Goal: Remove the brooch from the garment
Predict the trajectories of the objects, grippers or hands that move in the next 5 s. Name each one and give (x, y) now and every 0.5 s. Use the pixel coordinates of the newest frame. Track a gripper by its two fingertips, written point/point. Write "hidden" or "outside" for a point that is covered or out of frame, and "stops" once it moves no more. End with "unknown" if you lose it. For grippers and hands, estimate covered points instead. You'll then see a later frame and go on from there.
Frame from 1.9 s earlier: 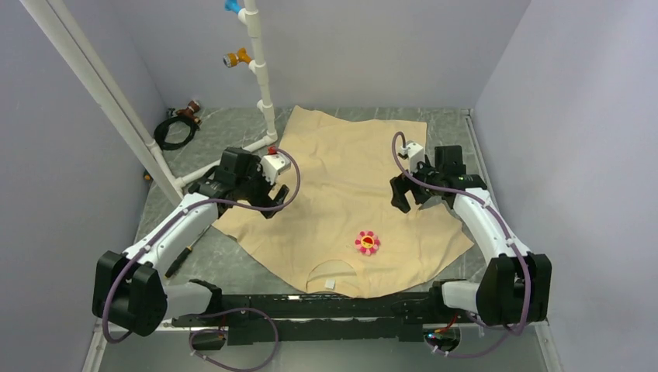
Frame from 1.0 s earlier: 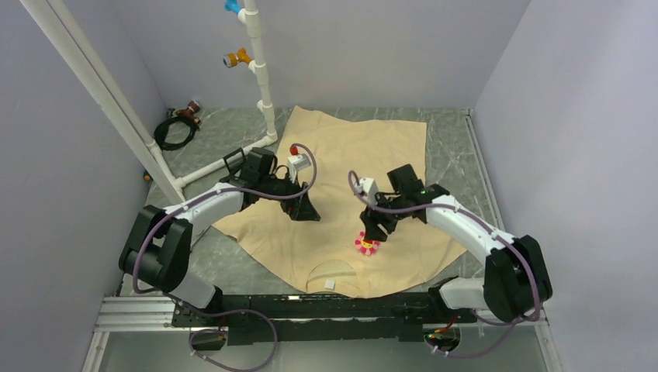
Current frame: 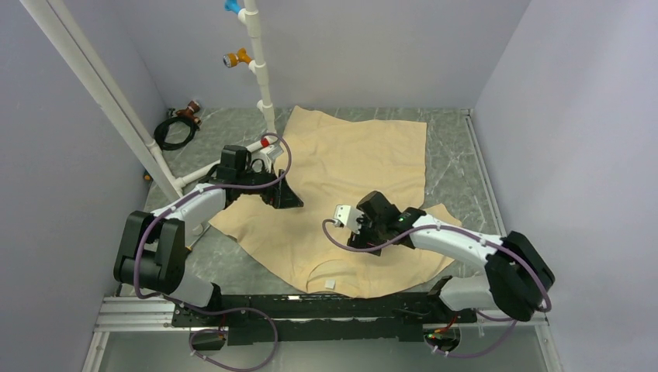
robot's left gripper: (293, 196)/(303, 203) (293, 196)/(303, 203) (293, 198)/(303, 205) (294, 201)/(303, 208) (302, 208)/(309, 216) (313, 218)/(318, 228) (328, 216)/(329, 226) (335, 217)/(336, 228) (340, 211)/(340, 228) (344, 219)/(342, 236) (348, 233)/(348, 234)
robot's right gripper: (367, 246)/(372, 224) (370, 234)/(372, 226) (370, 230)/(370, 229) (368, 224)/(368, 223) (364, 224)/(364, 223) (363, 222)/(363, 222) (362, 222)/(362, 221) (361, 224)/(361, 224) (362, 229)/(362, 228) stops

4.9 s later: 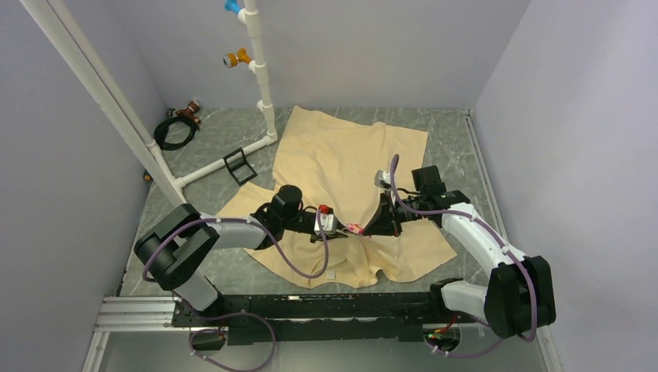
pink flower brooch: (357, 229) (359, 233) (356, 231) (354, 229) (352, 225) (348, 221) (344, 217) (343, 215) (344, 217) (345, 221) (345, 226)
robot's left gripper: (348, 231)/(348, 236) (347, 236)/(347, 236) (343, 236)/(343, 236) (343, 233)/(343, 233) (340, 226)/(340, 226) (337, 228)/(337, 228) (338, 229)/(338, 229) (317, 213)/(318, 223) (328, 216)/(328, 228) (339, 219)/(339, 224) (334, 219)/(333, 229)
robot's right gripper: (363, 232)/(363, 232) (367, 234)/(370, 218) (361, 236)/(364, 217) (355, 232)/(356, 225) (348, 226)/(348, 225) (347, 221)/(347, 221) (344, 216)/(344, 215) (344, 216)/(344, 215) (345, 216)/(345, 216) (346, 225)/(346, 224) (346, 227)/(346, 226)

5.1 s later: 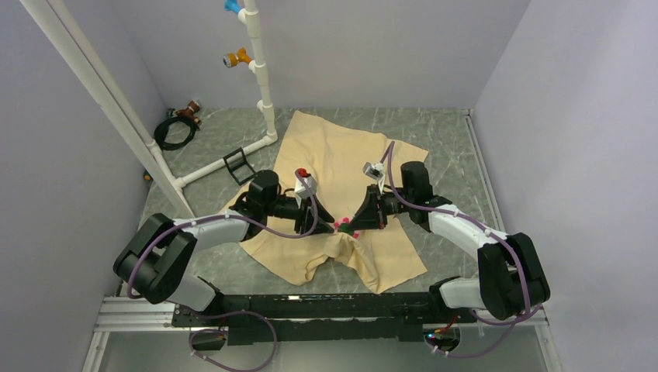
pink flower brooch: (345, 227) (349, 230) (353, 232) (355, 238) (354, 241) (354, 245) (353, 245) (350, 241) (350, 228) stops
robot's left gripper: (334, 220)/(334, 230) (340, 224)/(339, 232) (345, 230)/(345, 230) (343, 241)/(343, 241) (343, 244)/(343, 244) (343, 244)/(343, 244) (342, 246)/(342, 246) (332, 236)/(333, 238) (322, 218)/(322, 224) (329, 201)/(332, 213) (335, 216)/(336, 221)
robot's right gripper: (346, 227)/(346, 226) (347, 228)/(347, 228) (348, 229)/(348, 221) (358, 239)/(359, 222) (350, 247)/(351, 230) (346, 249)/(347, 236) (347, 244)/(347, 243) (346, 239)/(346, 238) (345, 224)/(345, 223) (345, 219)/(345, 219) (344, 218)/(344, 218)

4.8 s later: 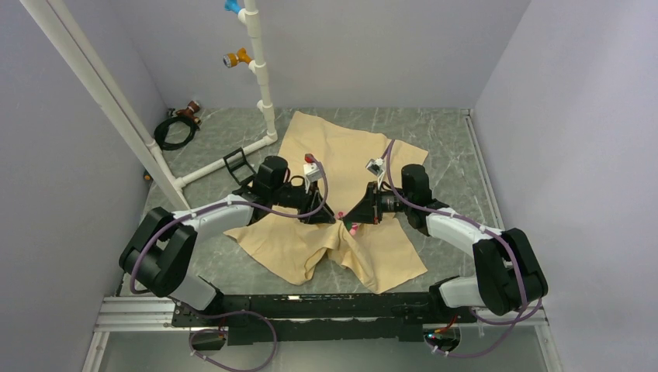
pink flower brooch: (350, 223) (350, 223) (350, 222) (351, 222) (352, 222) (353, 219) (352, 217) (352, 218) (355, 220) (360, 219) (364, 204)
robot's right gripper: (344, 218)/(344, 218) (344, 218)/(344, 218) (344, 217)/(344, 217) (345, 217)/(345, 216) (348, 216)/(348, 216) (350, 212)/(350, 212) (350, 211)/(350, 211) (351, 211)/(351, 211) (354, 215)/(354, 215) (360, 213)/(360, 213) (365, 198)/(365, 198)

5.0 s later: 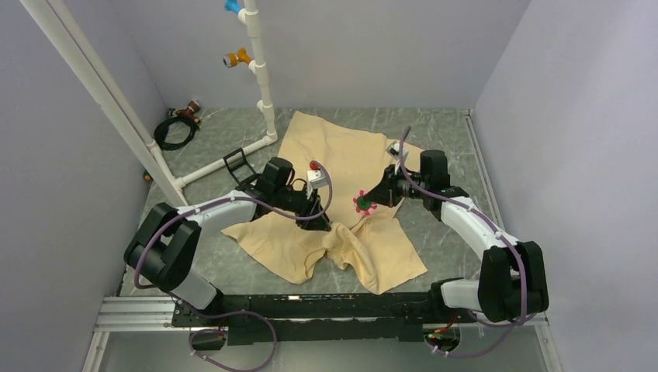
pink flower brooch: (364, 202) (357, 199) (355, 197) (355, 198) (355, 202) (353, 205) (351, 205) (349, 206) (348, 216) (347, 223) (347, 224)
robot's left gripper: (328, 220)/(330, 228) (330, 213)/(330, 221) (342, 216)/(339, 228) (349, 212)/(345, 223) (354, 202)/(351, 213) (350, 192)/(349, 204) (327, 194)/(329, 200) (337, 206)/(338, 209) (337, 195)/(337, 200) (341, 204)/(341, 210) (343, 206)/(343, 212)
robot's right gripper: (365, 196)/(365, 196) (357, 190)/(357, 190) (356, 189)/(356, 189) (356, 191)/(356, 191) (354, 196)/(354, 196) (352, 198)/(352, 198) (352, 196)/(352, 196) (350, 200)/(350, 200) (348, 210)/(348, 210) (346, 215)/(346, 215) (346, 216)/(346, 216)

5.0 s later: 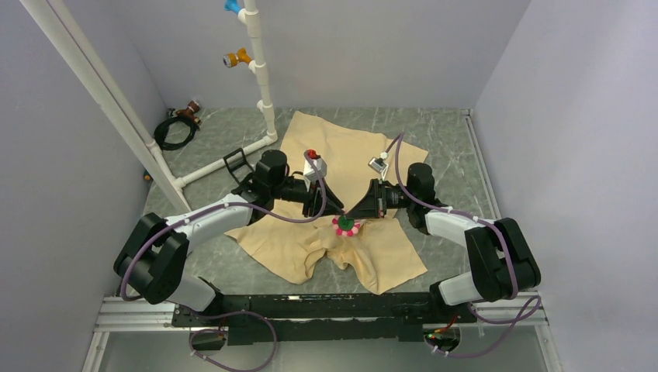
robot's left gripper: (343, 206)/(343, 212) (345, 208)/(345, 213) (345, 211)/(345, 211) (343, 215)/(343, 215) (347, 215)/(347, 215) (346, 214)/(346, 214) (346, 214)/(346, 214) (345, 214)/(345, 214) (345, 214)/(345, 214) (341, 207)/(344, 216) (328, 207)/(331, 215)

